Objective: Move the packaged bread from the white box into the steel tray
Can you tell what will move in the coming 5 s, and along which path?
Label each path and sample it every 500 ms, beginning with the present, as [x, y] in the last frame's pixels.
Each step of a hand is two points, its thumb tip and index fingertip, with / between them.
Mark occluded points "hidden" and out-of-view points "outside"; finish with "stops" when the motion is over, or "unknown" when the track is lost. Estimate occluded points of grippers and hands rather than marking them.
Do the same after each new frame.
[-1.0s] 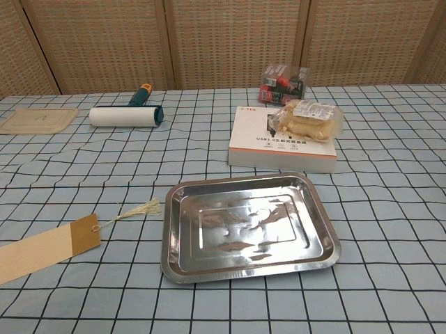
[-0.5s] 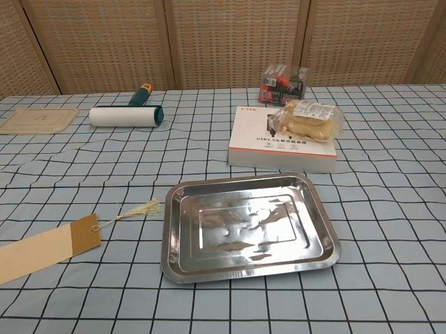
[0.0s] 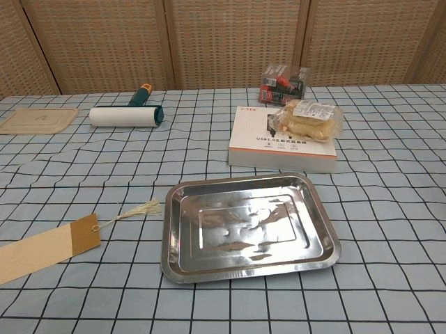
packaged bread: [307, 120] [307, 120] [307, 120] [307, 120] [307, 120] [308, 129] [293, 142] [286, 186] [263, 212] stops
five-fingered robot hand: outside [432, 139]/[395, 48] [345, 131]/[320, 64] [307, 140]/[287, 86] [301, 148]/[282, 99] [282, 141]/[280, 117] [262, 156]/[256, 129] [259, 205]/[241, 169] [270, 195]/[232, 126] [340, 138]/[298, 53] [445, 150]/[439, 47]

